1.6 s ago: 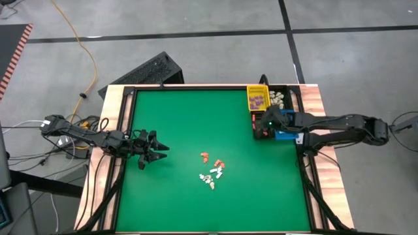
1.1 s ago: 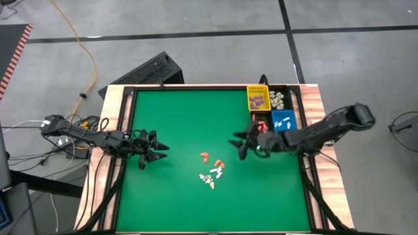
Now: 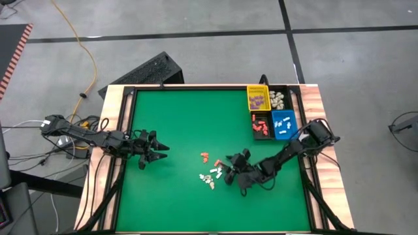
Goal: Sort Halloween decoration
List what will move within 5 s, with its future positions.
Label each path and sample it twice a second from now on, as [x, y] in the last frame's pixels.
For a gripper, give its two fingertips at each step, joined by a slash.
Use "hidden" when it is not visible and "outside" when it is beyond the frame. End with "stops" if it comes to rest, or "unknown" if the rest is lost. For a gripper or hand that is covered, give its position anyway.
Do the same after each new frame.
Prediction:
orange pumpkin decoration: [222, 165] [221, 165] [220, 164] [221, 164] [222, 164] [223, 164] [227, 157] [232, 149] [236, 142] hidden hidden
robot's right gripper: [220, 164]/[226, 157] [220, 165]/[225, 159] [219, 166]/[225, 159] [224, 162]/[224, 162] [227, 157]/[227, 157] [222, 162]/[227, 157] [219, 165]/[224, 160] [222, 161]/[223, 161] [245, 135]/[246, 135] [267, 123]/[269, 123] [262, 124]/[268, 122]

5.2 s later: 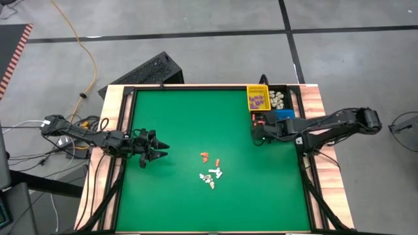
orange pumpkin decoration: [217, 163] [217, 163] [217, 163] [217, 163] hidden hidden hidden hidden hidden [262, 131] [262, 131]
robot's right gripper: [257, 123]/[266, 121] [223, 147]/[228, 142] [211, 160]/[217, 154] [215, 161]/[222, 156] [215, 162]/[221, 158] [218, 160]/[218, 160] [233, 144]/[233, 144] [265, 121]/[266, 121] [260, 123]/[268, 121] [223, 157]/[228, 150] [208, 184]/[212, 176]

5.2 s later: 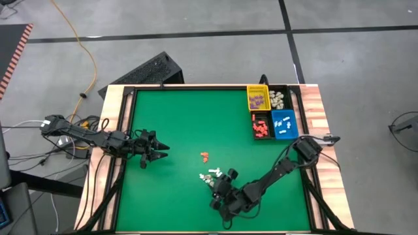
beige skull decoration: [212, 185] [212, 185] [212, 184] [212, 183] [221, 172] hidden hidden hidden hidden hidden [278, 106]
robot's right gripper: [208, 184]/[213, 177] [211, 188]/[216, 181] [209, 183]/[214, 176] [210, 182]/[213, 179] [214, 178]/[217, 175] [249, 131]/[253, 129] [270, 104]/[274, 104] [270, 96]/[274, 97] [269, 94]/[278, 96] [227, 131]/[231, 124] [207, 177]/[208, 167]

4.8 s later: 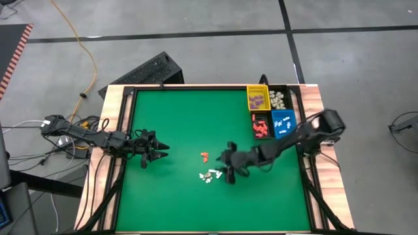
beige skull decoration: [207, 176] hidden hidden hidden hidden hidden hidden hidden hidden [279, 102] [279, 102]
robot's right gripper: [215, 168]/[216, 159] [204, 180]/[204, 170] [206, 176]/[206, 167] [206, 175]/[206, 168] [206, 173]/[206, 169] [210, 154]/[211, 150] [256, 109]/[259, 107] [268, 94]/[272, 94] [263, 96]/[272, 95] [217, 135]/[221, 127] [202, 155]/[204, 146]

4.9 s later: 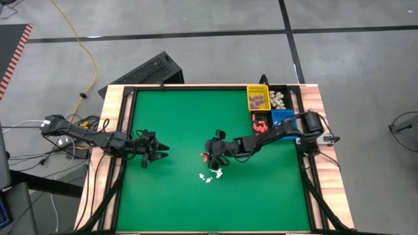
robot's right gripper: [203, 154]/[205, 145] [203, 157]/[206, 149] [206, 155]/[207, 152] [205, 153]/[205, 153] [219, 138]/[219, 138] [204, 155]/[205, 150] [203, 154]/[205, 148] [205, 153]/[206, 151] [209, 141]/[209, 141] [214, 142]/[215, 139] [209, 151]/[210, 144]

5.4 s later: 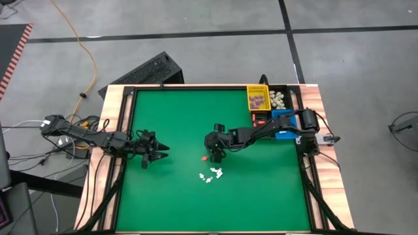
robot's left gripper: [169, 149]/[168, 155] [169, 149]/[168, 155] [169, 150]/[168, 155] [169, 150]/[168, 155] [169, 150]/[168, 156] [169, 151]/[168, 156] [169, 151]/[168, 156] [168, 152]/[165, 158] [164, 154]/[160, 160] [158, 145]/[154, 152] [156, 144]/[152, 150]
robot's right gripper: [207, 147]/[208, 141] [207, 149]/[208, 143] [209, 147]/[209, 146] [219, 134]/[219, 133] [256, 113]/[256, 113] [260, 119]/[260, 119] [246, 126]/[252, 121] [211, 142]/[212, 134] [213, 147]/[213, 139] [230, 139]/[231, 130] [240, 132]/[241, 124]

